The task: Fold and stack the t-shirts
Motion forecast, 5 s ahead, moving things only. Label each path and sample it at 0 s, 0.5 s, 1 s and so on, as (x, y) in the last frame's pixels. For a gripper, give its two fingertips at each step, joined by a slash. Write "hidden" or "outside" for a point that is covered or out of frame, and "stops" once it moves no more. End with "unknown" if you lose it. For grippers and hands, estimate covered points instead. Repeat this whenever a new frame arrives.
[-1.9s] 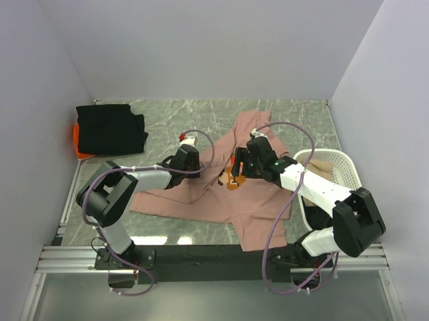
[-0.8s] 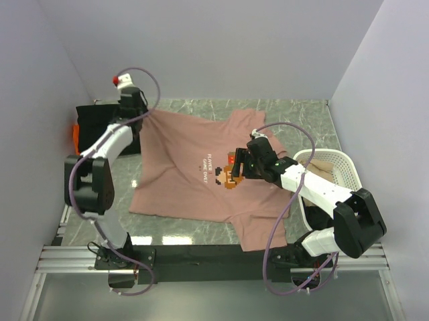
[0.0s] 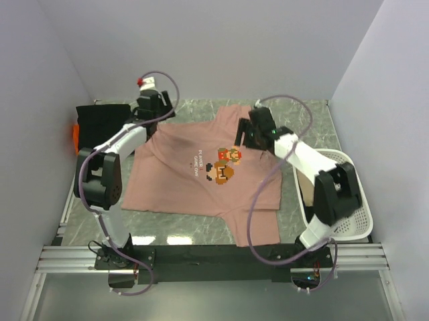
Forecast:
pink printed t-shirt: (208, 173) (208, 173) (208, 173) (208, 173) (208, 173) (208, 173) (208, 173) (210, 170) (220, 165) stops
robot's left gripper: (157, 113)/(172, 109) (199, 138)/(212, 137) (220, 142)/(232, 141) (236, 142)/(248, 141) (236, 144)/(248, 143) (234, 144)/(247, 143) (234, 144)/(246, 143) (224, 142)/(238, 143) (192, 152)/(208, 151) (146, 186)/(161, 178) (143, 201)/(154, 191)
robot's right gripper: (236, 143)/(252, 146) (236, 128)/(250, 131) (247, 128)/(259, 133) (252, 130)/(264, 134) (263, 129)/(276, 133) (264, 132)/(275, 134) (266, 139)/(268, 139) (273, 130)/(273, 130) (283, 127)/(283, 127) (279, 123)/(292, 128) (281, 130)/(295, 136)

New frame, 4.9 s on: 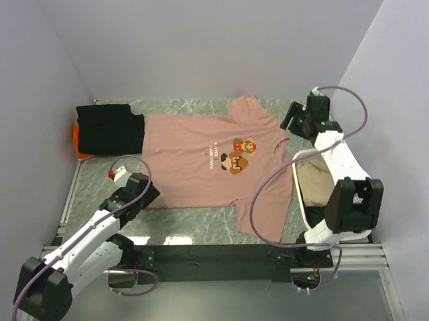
robot's left gripper: (143, 200)/(155, 190) (137, 208)/(144, 198) (137, 210)/(142, 201) (140, 207)/(140, 207) (137, 196)/(137, 196) (137, 185)/(137, 185) (141, 179)/(141, 179) (146, 175)/(146, 175) (149, 174)/(149, 174) stops
robot's right gripper: (282, 125)/(296, 131) (281, 141)/(295, 147) (284, 138)/(298, 144) (285, 138)/(300, 144) (278, 143)/(293, 147) (256, 184)/(271, 185) (256, 227)/(270, 230) (264, 227)/(274, 234) (267, 226)/(278, 235) (269, 234)/(279, 243) (272, 238)/(272, 238)

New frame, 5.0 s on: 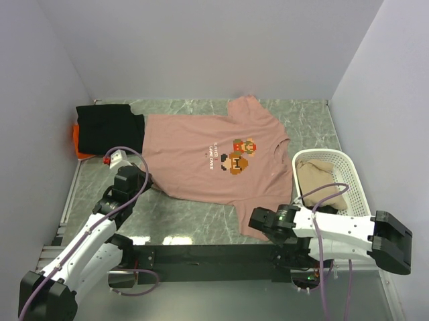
pink printed t-shirt: (222, 164) (221, 165) (220, 165) (220, 158) (219, 153) (219, 149) (219, 147) stops
robot's left gripper: (150, 175)/(150, 175) (148, 178)/(148, 178) (144, 178)/(144, 178) (147, 168)/(147, 168) (149, 155)/(149, 155) (149, 146)/(149, 146) (147, 146)/(147, 146) (148, 143)/(148, 143) (146, 144)/(146, 144) (146, 145)/(147, 145) (146, 140)/(160, 132)
robot's right gripper: (272, 237)/(272, 237) (265, 242)/(265, 242) (258, 223)/(258, 223) (259, 188)/(259, 188) (256, 163)/(256, 163) (257, 147)/(257, 147) (261, 139)/(261, 139) (261, 138)/(261, 138) (267, 136)/(267, 136) (268, 133)/(268, 133) (263, 125)/(275, 129)

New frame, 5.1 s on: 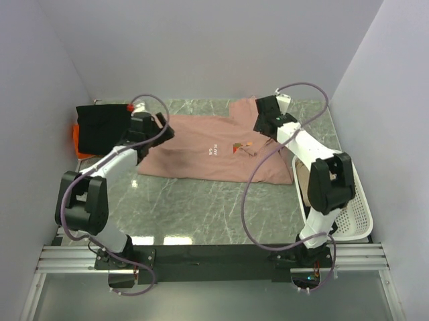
robot's left gripper: (158, 139)/(173, 132) (192, 162)/(208, 159) (192, 166)/(208, 163) (192, 166)/(208, 163) (192, 166)/(208, 163) (192, 166)/(208, 163) (184, 168)/(200, 164) (177, 168)/(193, 163) (167, 167)/(184, 161) (159, 170)/(175, 162) (159, 174)/(175, 166)
robot's right gripper: (262, 128)/(274, 133) (248, 150)/(258, 152) (247, 149)/(257, 151) (250, 152)/(255, 153) (246, 131)/(246, 131) (247, 139)/(257, 139) (267, 170)/(278, 172) (270, 175)/(280, 178) (273, 174)/(284, 177) (260, 166)/(271, 167) (254, 174)/(264, 175)

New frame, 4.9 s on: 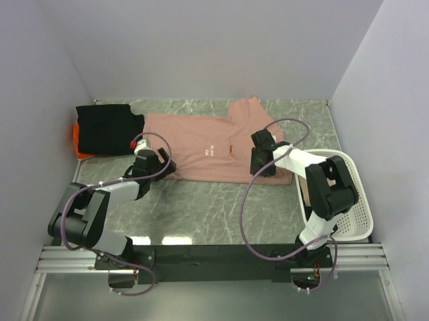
pink printed t-shirt: (216, 146) (216, 148) (217, 154) (217, 156) (217, 158) (216, 165) (215, 171) (215, 174) stops
robot's left gripper: (159, 173)/(175, 165) (161, 176)/(175, 167) (158, 187)/(173, 177) (158, 179)/(174, 169) (161, 179)/(177, 170) (158, 189)/(174, 180) (157, 199)/(172, 188) (153, 204)/(170, 192) (147, 182)/(165, 170) (142, 143)/(160, 134) (140, 137)/(156, 131)
robot's right gripper: (255, 174)/(265, 175) (253, 177)/(264, 179) (256, 186)/(266, 187) (252, 172)/(262, 173) (243, 180)/(252, 180) (243, 191)/(252, 191) (242, 198)/(250, 199) (242, 198)/(252, 199) (247, 199)/(257, 200) (242, 179)/(252, 179) (241, 186)/(250, 186)

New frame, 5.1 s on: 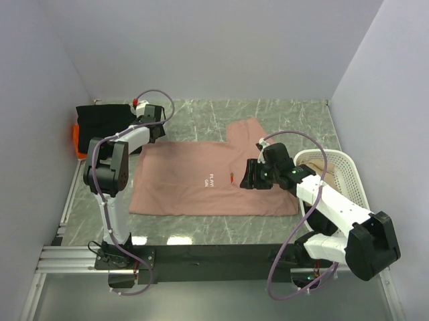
robot's left gripper: (140, 139)/(155, 134) (139, 137)/(153, 132) (142, 137)/(149, 135) (146, 138)/(146, 138) (149, 131)/(149, 131) (153, 134)/(153, 134) (155, 134)/(155, 134) stops
robot's right gripper: (241, 186)/(250, 186) (240, 186)/(249, 186) (240, 187)/(250, 187) (240, 187)/(250, 187) (240, 134)/(251, 135) (242, 115)/(251, 116) (252, 112)/(261, 115) (248, 119)/(257, 122) stops

